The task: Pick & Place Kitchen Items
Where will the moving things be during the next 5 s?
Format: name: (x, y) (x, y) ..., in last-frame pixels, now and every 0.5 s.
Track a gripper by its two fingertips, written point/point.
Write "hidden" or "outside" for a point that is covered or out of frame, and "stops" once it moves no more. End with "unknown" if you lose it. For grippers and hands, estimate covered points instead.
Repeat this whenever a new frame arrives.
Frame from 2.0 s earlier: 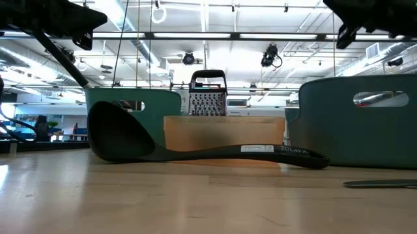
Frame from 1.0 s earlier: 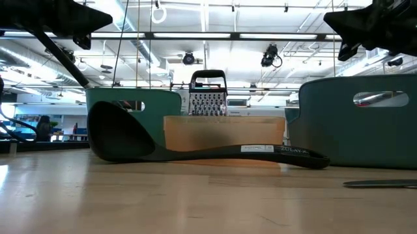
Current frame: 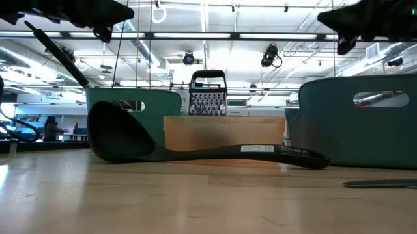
wooden spatula: hidden hidden hidden hidden hidden hidden hidden hidden hidden (354, 11) (308, 12)
metal knife: (384, 183) (384, 183) (384, 183) (384, 183) (384, 183) (378, 179) (372, 175) (366, 172) stops
robot's right gripper: (317, 17)/(317, 18) (390, 22)/(389, 22) outside outside outside outside outside outside outside (404, 31)/(387, 40) outside

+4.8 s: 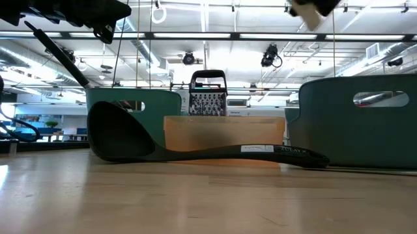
wooden spatula: (308, 12) hidden (333, 9) (337, 14) (337, 50) (335, 87) (336, 98) (340, 108) (347, 117) hidden hidden
robot's left gripper: (130, 10)/(129, 9) (130, 11)/(129, 10) (130, 12)/(129, 10) (130, 14)/(128, 13) (129, 18)/(128, 17) stops
robot's right gripper: (295, 2)/(291, 11) outside outside (334, 12)/(332, 18) (328, 52)/(329, 54) (327, 86)/(329, 87) (347, 109)/(349, 112) (364, 116)/(369, 120) (389, 120)/(394, 125) (394, 122)/(400, 126) (404, 121)/(412, 126)

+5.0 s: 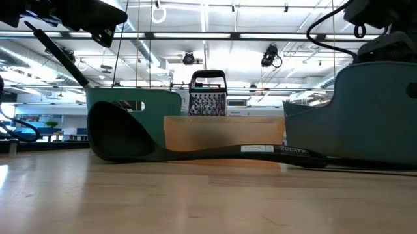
dark green plastic basket: (364, 116) (362, 114) (360, 108) (359, 106) (357, 122) (357, 122) (357, 122) (357, 122) (360, 121) (367, 120) (369, 120)
robot's right gripper: (404, 121)/(412, 126) (384, 120)/(390, 125) (380, 146)/(386, 148) (377, 141)/(385, 144) (344, 107)/(352, 113) (345, 16)/(337, 33) (409, 47)/(380, 66) outside/(400, 101) outside outside outside

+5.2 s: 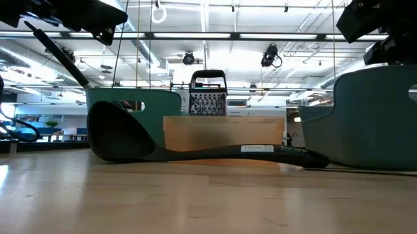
robot's left gripper: (127, 17)/(125, 16) (127, 17)/(125, 15) (127, 17)/(126, 16) (127, 17)/(126, 16) (127, 17)/(126, 16) (143, 2)/(143, 2) (210, 4)/(211, 3) (255, 40)/(262, 33) (264, 100)/(258, 94) (276, 128)/(267, 129) (276, 146)/(268, 153)
robot's right gripper: outside (345, 17)/(336, 29) outside outside (349, 18)/(348, 18) (347, 16)/(345, 18) stops

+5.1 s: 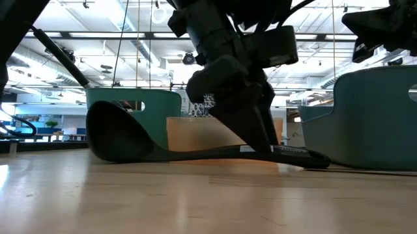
black ladle: (186, 143) (185, 144) (186, 144) (180, 140) (171, 133) (172, 133) (181, 138) (190, 143) (181, 119) (166, 88) (166, 3)
robot's left gripper: (276, 146)/(269, 152) (277, 152)/(271, 158) (273, 163)/(269, 170) (270, 159)/(269, 160) (259, 141)/(256, 142) (264, 62)/(264, 61) (210, 98)/(197, 95) (215, 168)/(187, 178) (206, 172)/(203, 173) (206, 124)/(203, 123) (219, 7)/(216, 5)

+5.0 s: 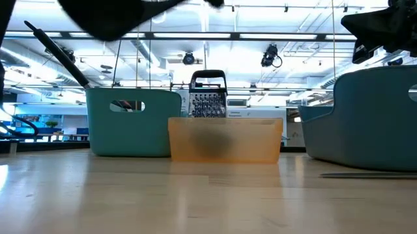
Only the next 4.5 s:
black ladle: (166, 3) (116, 8) (70, 5) (66, 5) (77, 0) (147, 1) (210, 15) (238, 72) (237, 96) (231, 114)
robot's left gripper: (219, 7)/(216, 5) outside outside outside outside outside outside (273, 60)/(274, 58) (266, 90)/(268, 89) (262, 109)/(264, 108)

